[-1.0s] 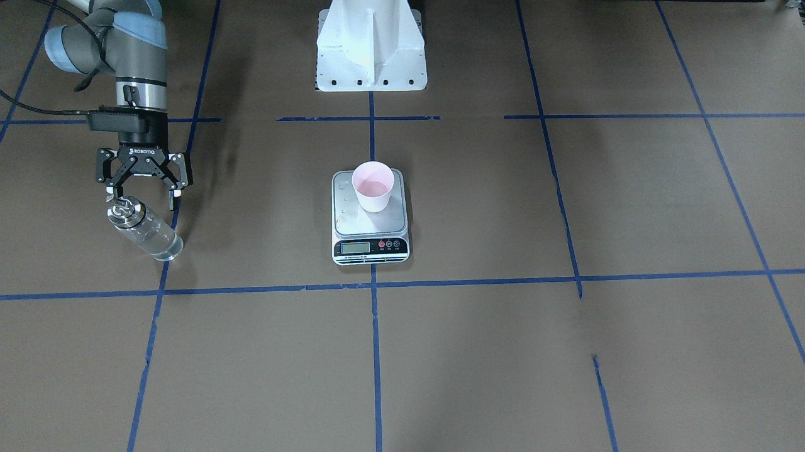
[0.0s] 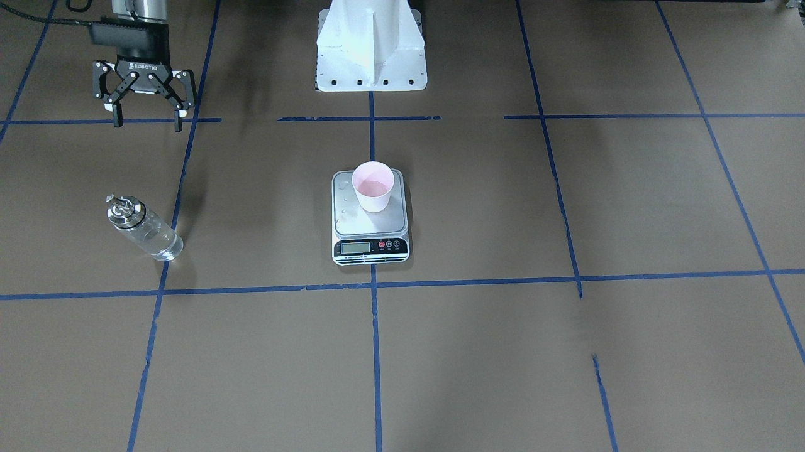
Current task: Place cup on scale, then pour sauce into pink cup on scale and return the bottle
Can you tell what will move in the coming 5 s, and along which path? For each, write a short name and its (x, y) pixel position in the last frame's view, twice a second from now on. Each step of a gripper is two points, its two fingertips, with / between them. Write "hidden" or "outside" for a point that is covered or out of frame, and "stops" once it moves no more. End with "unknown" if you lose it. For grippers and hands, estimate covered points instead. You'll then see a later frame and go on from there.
robot's right gripper: (177, 134)/(123, 130) (163, 124)/(104, 119) (84, 141)/(14, 142) outside outside outside outside outside outside stops

